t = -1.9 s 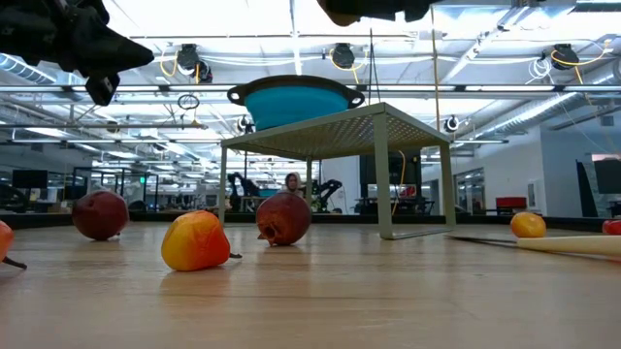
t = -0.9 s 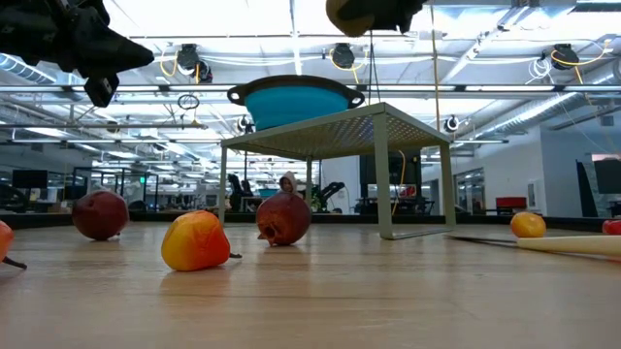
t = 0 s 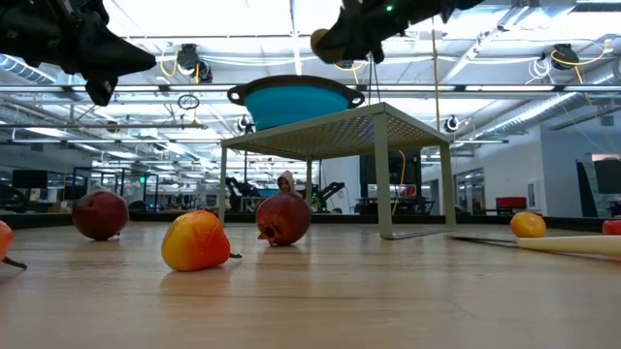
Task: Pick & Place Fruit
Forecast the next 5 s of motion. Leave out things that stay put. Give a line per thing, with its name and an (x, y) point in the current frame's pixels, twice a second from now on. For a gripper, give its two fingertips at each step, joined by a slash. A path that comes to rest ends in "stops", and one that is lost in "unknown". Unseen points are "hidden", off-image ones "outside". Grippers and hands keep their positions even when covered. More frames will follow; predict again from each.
brown kiwi: (325, 44) (318, 58) (314, 68) (313, 73) (308, 79) hidden hidden hidden hidden hidden hidden
robot's right gripper: (317, 45)/(326, 55) (306, 57)/(313, 68) (310, 68)/(318, 79) (310, 72)/(317, 82) (305, 81)/(311, 91) (304, 81)/(312, 92) (304, 81)/(312, 92) (313, 54)/(321, 66) (341, 26)/(341, 42) (373, 0)/(371, 7) outside

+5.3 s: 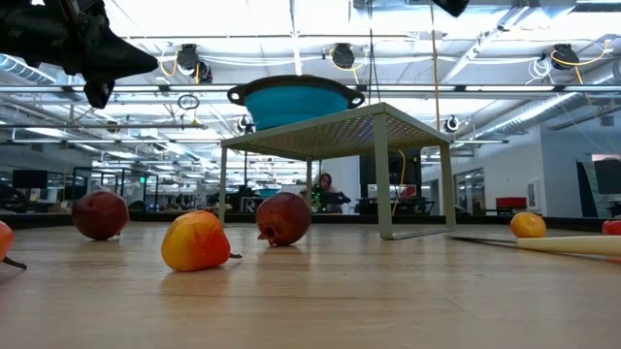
small yellow-orange pear: (528, 226) (528, 226) (528, 226) (528, 226) (528, 226) (528, 226) (530, 226) (532, 226) (535, 226) (543, 227) (543, 219)
robot's right gripper: outside (443, 21)/(443, 21) (504, 62)/(504, 62) (515, 79)/(520, 83) (541, 143)/(559, 151) (525, 176)/(557, 186) (502, 193)/(540, 204) (504, 215)/(546, 228) (515, 226)/(547, 236) (524, 229)/(545, 235) (529, 219)/(543, 225)

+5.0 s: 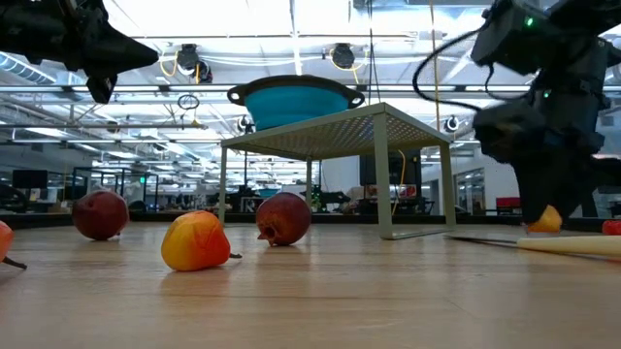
small yellow-orange pear: (543, 219) (481, 114) hidden hidden hidden hidden hidden hidden hidden hidden hidden
robot's left gripper: (158, 58)/(158, 55) (159, 45)/(158, 41) (172, 39)/(165, 17) (190, 20)/outside outside outside outside outside outside outside outside
robot's right gripper: (529, 219)/(543, 225) (472, 100)/(477, 119) (423, 8)/(421, 32) outside outside outside outside stops

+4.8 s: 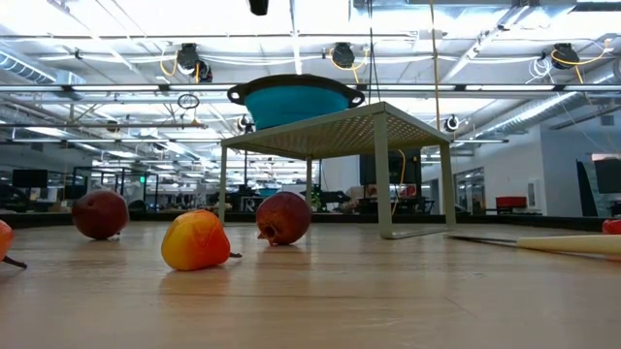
small yellow-orange pear: hidden hidden hidden hidden hidden (292, 0) (288, 24) (283, 37) (289, 42) hidden hidden
robot's left gripper: outside outside outside outside outside outside (291, 13)/(291, 13) (288, 24)/(288, 24) (295, 30)/(295, 30) (304, 60)/(304, 60) (306, 78)/(306, 78)

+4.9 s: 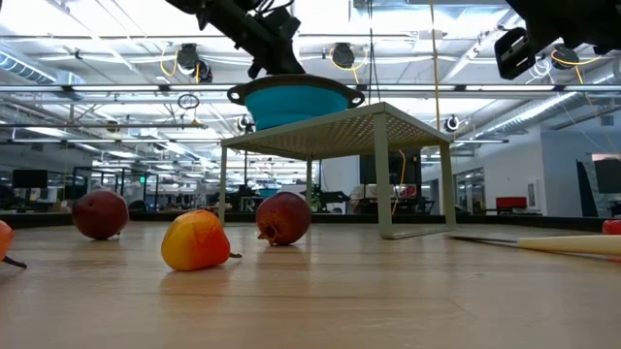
robot's left gripper: (306, 78)/(306, 78) (304, 82)/(304, 82) (297, 99)/(297, 99) (300, 100)/(300, 100) (308, 105)/(308, 105) (307, 106)/(308, 105) (305, 105)/(310, 104) (299, 63)/(305, 60) (281, 20)/(283, 16) outside outside

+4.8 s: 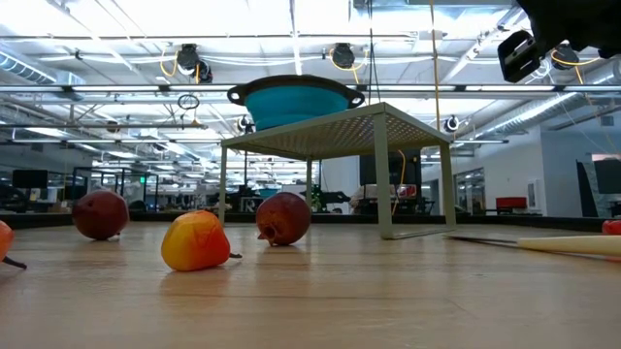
robot's left gripper: outside outside outside (152, 7)/(152, 7) (151, 20)/(152, 19) (137, 68)/(143, 65) (105, 128)/(131, 126) (80, 169)/(127, 169) (68, 208)/(126, 205) (73, 221)/(132, 215) (73, 224)/(132, 218)
robot's right gripper: outside outside outside outside (508, 17)/(508, 17) (506, 23)/(506, 23) stops

